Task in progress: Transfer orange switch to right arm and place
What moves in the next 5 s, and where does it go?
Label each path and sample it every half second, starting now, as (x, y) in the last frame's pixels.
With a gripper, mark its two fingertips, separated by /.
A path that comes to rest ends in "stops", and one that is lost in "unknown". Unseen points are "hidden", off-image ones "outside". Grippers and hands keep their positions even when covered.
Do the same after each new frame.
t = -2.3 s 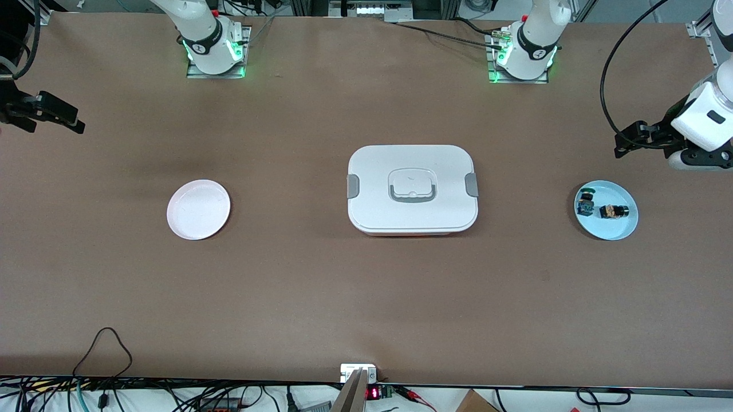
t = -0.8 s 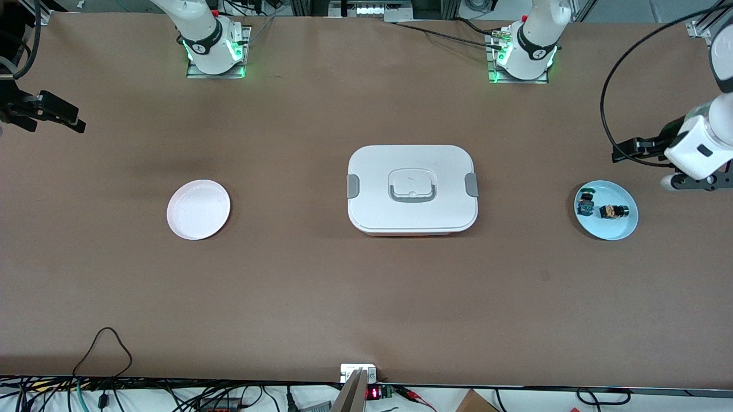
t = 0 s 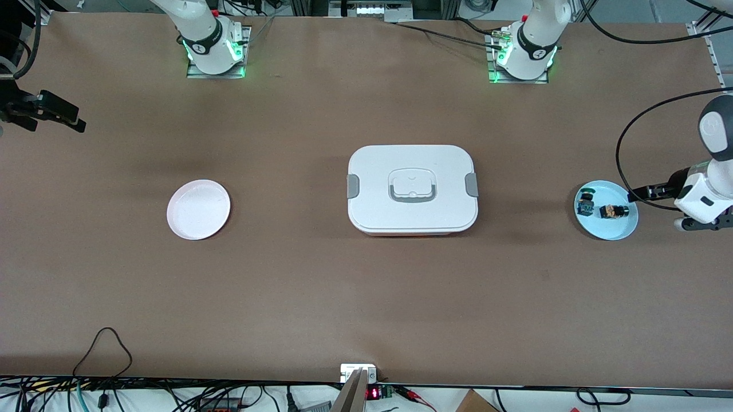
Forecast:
orange switch: (615, 212) (615, 212) (615, 212) (615, 211) (618, 209) (618, 205) (577, 201) (514, 192) (443, 174) (375, 156) (319, 146)
robot's left gripper: (630, 199)/(666, 195) (622, 215)/(655, 214) (608, 215)/(639, 215) (603, 212)/(633, 212) (605, 212)/(627, 212) (613, 206)/(638, 207) (572, 195)/(588, 207) (515, 182)/(521, 206) (436, 153)/(433, 185) (364, 148)/(365, 181) (316, 133)/(320, 166)
robot's right gripper: (37, 128)/(82, 129) (37, 128)/(82, 129) (38, 128)/(82, 129) (38, 128)/(82, 129) (38, 128)/(82, 129) (39, 128)/(83, 130) (39, 129)/(83, 130) (69, 134)/(106, 131) (138, 139)/(155, 129) (211, 133)/(209, 124) (262, 138)/(257, 135)

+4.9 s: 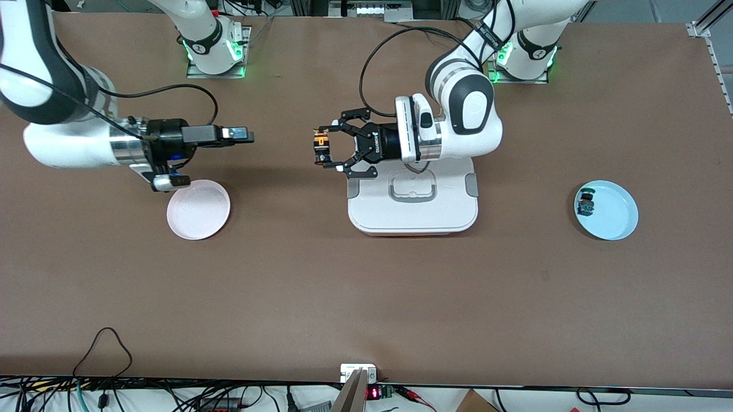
orange switch: (322, 147) (310, 143) (307, 142) (306, 141) (304, 141) (304, 142) (303, 142) (291, 148) (254, 159) (216, 161) (171, 185)
robot's left gripper: (319, 133)/(323, 165) (308, 129)/(312, 162) (300, 125)/(305, 157) (301, 127)/(306, 158) (301, 127)/(306, 159) (301, 127)/(306, 159) (303, 124)/(310, 164) (323, 130)/(328, 174) (372, 129)/(370, 174) (424, 116)/(425, 157) (473, 136)/(488, 170)
robot's right gripper: (255, 137)/(250, 133) (285, 137)/(280, 135) (304, 134)/(299, 125) (305, 135)/(299, 126) (306, 139)/(300, 132) (310, 136)/(307, 133) (311, 135)/(308, 132) (302, 142)/(299, 138) (261, 154)/(261, 151) (212, 160)/(218, 151) (158, 191)/(166, 178)

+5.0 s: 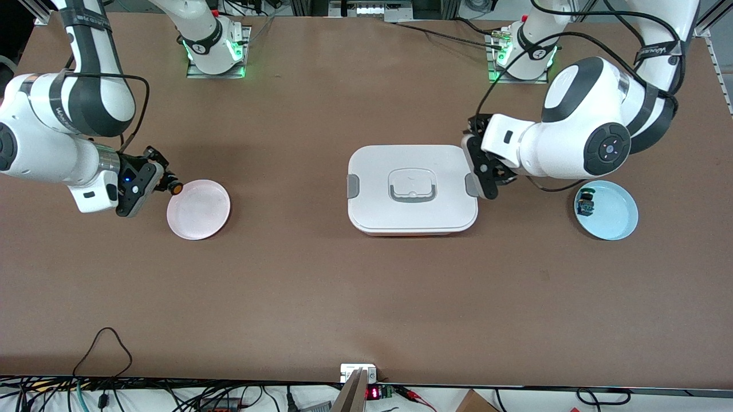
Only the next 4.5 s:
orange switch: (171, 184) (170, 198) (185, 201) (201, 205) stops
robot's left gripper: (469, 134)/(483, 169) (525, 156)/(557, 181) (580, 160)/(624, 176) (610, 154)/(658, 152) (604, 150)/(651, 148) stops
robot's right gripper: (160, 189)/(169, 176) (161, 206)/(166, 193) (182, 210)/(185, 197) (196, 213)/(198, 201) (180, 225)/(188, 198) (133, 227)/(149, 192) (121, 193)/(157, 171) (107, 165)/(148, 157) (41, 142)/(85, 147) (37, 145)/(82, 147)

